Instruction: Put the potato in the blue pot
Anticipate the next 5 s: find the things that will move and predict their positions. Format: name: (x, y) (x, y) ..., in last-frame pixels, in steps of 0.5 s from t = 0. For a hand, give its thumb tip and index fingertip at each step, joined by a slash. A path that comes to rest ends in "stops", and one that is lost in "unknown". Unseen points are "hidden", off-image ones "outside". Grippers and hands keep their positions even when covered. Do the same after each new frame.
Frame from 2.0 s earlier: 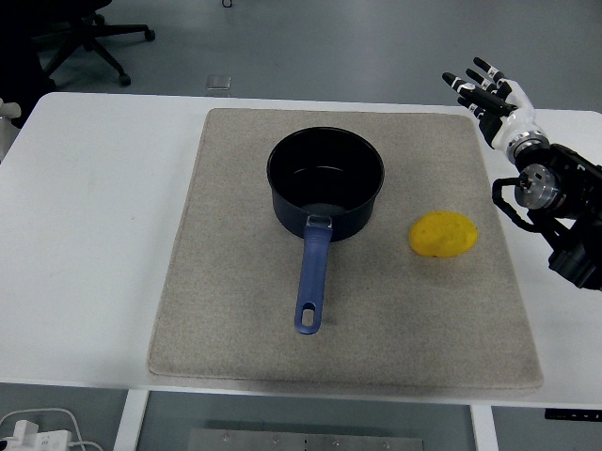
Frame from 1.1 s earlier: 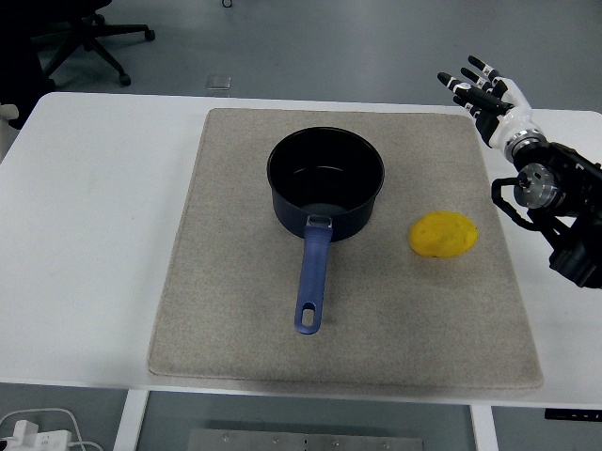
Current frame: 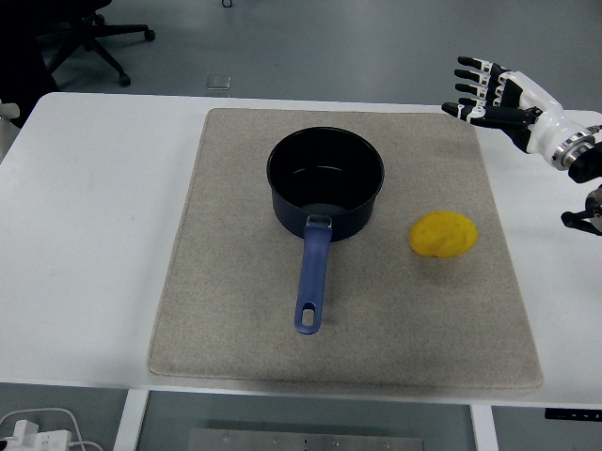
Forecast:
five-fingered robot hand: (443, 107)/(459, 59) (453, 163)/(460, 99) (459, 228)/(449, 160) (445, 258)/(427, 189) (439, 266)/(418, 198) (430, 258)/(413, 191) (429, 253)/(415, 187) (431, 252)/(417, 185) (433, 255)/(420, 188) (432, 254)/(418, 198) (434, 249)/(421, 200)

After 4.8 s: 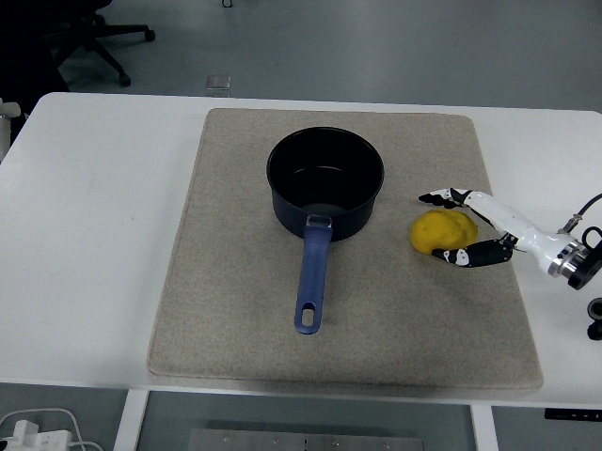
yellow potato: (444, 232) (447, 226) (448, 217) (447, 197) (429, 136) (361, 130) (307, 148) (298, 155) (313, 155) (326, 152) (328, 152)
five-fingered robot hand: (433, 252)/(419, 197) (435, 245)/(423, 203) (436, 235)/(426, 194) (435, 213)/(426, 173) (416, 154)/(408, 111) (350, 150)/(339, 103) (296, 166)/(284, 123) (287, 173)/(275, 132) (302, 172)/(290, 133) (314, 169)/(303, 131) (317, 169)/(306, 131)

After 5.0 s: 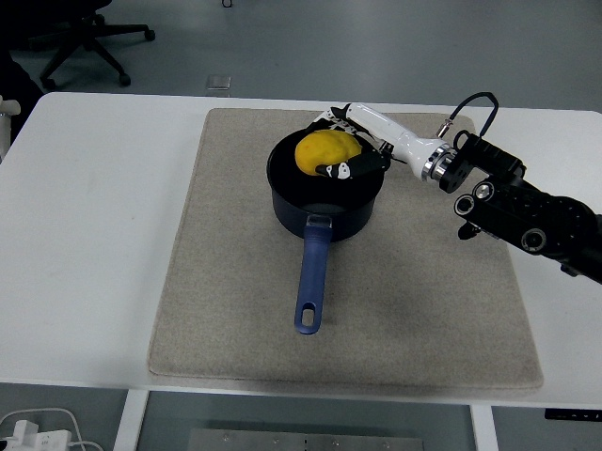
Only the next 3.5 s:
yellow potato: (328, 152) (326, 171) (317, 178) (309, 184) stops
five-fingered robot hand: (317, 169)/(306, 131) (320, 166)/(307, 113) (336, 154)/(326, 92) (356, 136)/(354, 71) (395, 96)/(412, 54) (431, 80)/(449, 57) (459, 82)/(481, 64) (471, 81)/(497, 65)

